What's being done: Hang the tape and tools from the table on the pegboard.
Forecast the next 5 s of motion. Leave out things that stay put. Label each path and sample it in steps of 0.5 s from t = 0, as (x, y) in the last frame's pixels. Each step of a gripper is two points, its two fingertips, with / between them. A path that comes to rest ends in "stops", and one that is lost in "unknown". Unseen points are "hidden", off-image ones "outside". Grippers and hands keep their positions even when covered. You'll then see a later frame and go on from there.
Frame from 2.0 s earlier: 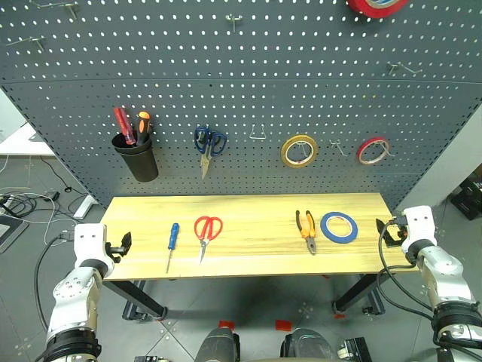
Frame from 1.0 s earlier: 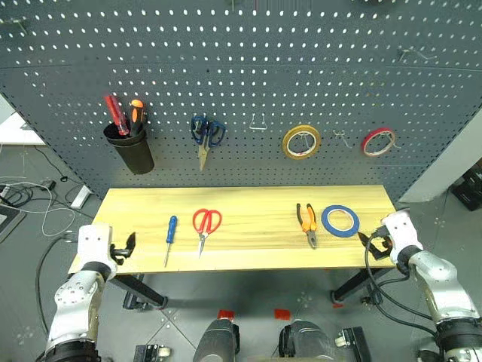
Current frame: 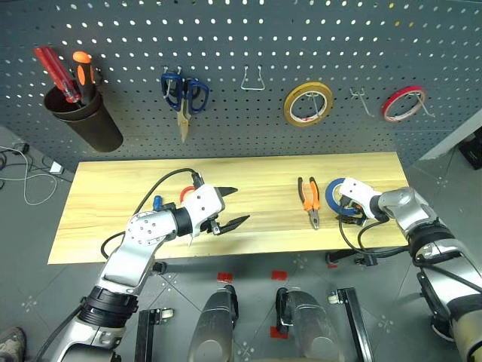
blue tape roll: (345, 197) (354, 199) (370, 164) (363, 108) (345, 105) (346, 105) (347, 105) (348, 106) (356, 109) stops
orange and black pliers: (310, 201) (310, 200) (308, 199) (308, 198) (308, 198) (306, 196) (302, 193) (275, 157) (223, 35) (240, 25) (253, 49)
left gripper: (250, 216)/(238, 190) (268, 211)/(256, 185) (287, 187)/(271, 160) (279, 183)/(263, 156) (254, 200)/(240, 174) (234, 221)/(225, 194) (222, 230)/(215, 203) (216, 211)/(201, 187) (208, 156)/(182, 138) (215, 139)/(189, 123) (214, 150)/(188, 136)
right gripper: (336, 217)/(343, 201) (349, 216)/(353, 210) (357, 187)/(363, 181) (344, 148)/(358, 136) (320, 172)/(343, 155) (306, 189)/(324, 181) (296, 197)/(308, 195) (269, 162)/(282, 160) (216, 48)/(231, 45) (231, 41)/(246, 39) (238, 63)/(257, 62)

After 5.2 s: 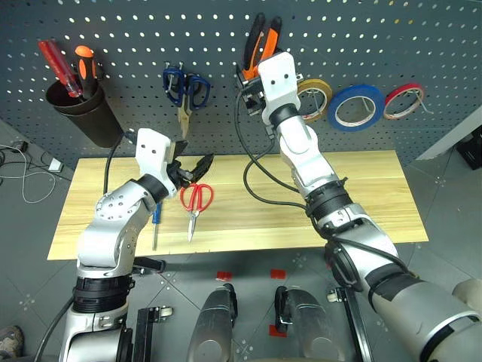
blue tape roll: (356, 108) (358, 108) (359, 109) (361, 110) (359, 110) (359, 110) (354, 108) (351, 107) (348, 107) stops
orange and black pliers: (258, 58) (265, 62) (268, 63) (271, 65) (267, 64) (269, 64) (262, 64) (258, 64) (255, 64) (252, 64) (256, 67)
red scissors: (195, 206) (196, 205) (197, 203) (198, 201) (199, 189) (187, 125) (182, 112) (179, 110) (175, 109) (173, 108) (178, 107)
blue screwdriver: (156, 216) (157, 215) (159, 214) (161, 213) (159, 215) (160, 213) hidden hidden hidden (148, 214) (106, 162)
left gripper: (213, 154)/(188, 141) (205, 178)/(180, 170) (200, 196)/(183, 191) (194, 214)/(185, 213) (193, 205)/(188, 203) (180, 148)/(175, 146) (191, 134)/(174, 130) (180, 164)/(165, 161) (169, 193)/(156, 191) (155, 212)/(143, 211) (113, 164)/(102, 164)
right gripper: (241, 72)/(261, 71) (244, 126)/(277, 111) (244, 179)/(267, 155) (244, 233)/(257, 199) (257, 198)/(280, 167) (267, 157)/(301, 129) (264, 149)/(298, 120) (249, 177)/(276, 145) (233, 205)/(253, 169) (224, 225)/(239, 187) (233, 200)/(253, 164)

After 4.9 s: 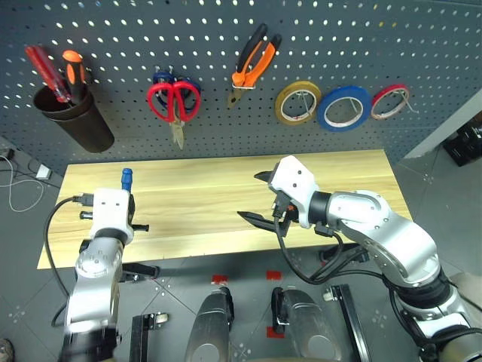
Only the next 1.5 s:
orange and black pliers: (252, 66) (264, 69) (257, 69) (257, 72)
red scissors: (175, 108) (186, 107) (179, 110) (182, 111)
blue screwdriver: (126, 195) (43, 59) (42, 49) (93, 92)
left gripper: (131, 195)/(123, 195) (54, 66)/(37, 67) (49, 44)/(23, 44) (81, 62)/(29, 63)
right gripper: (236, 212)/(254, 176) (222, 163)/(250, 129) stops

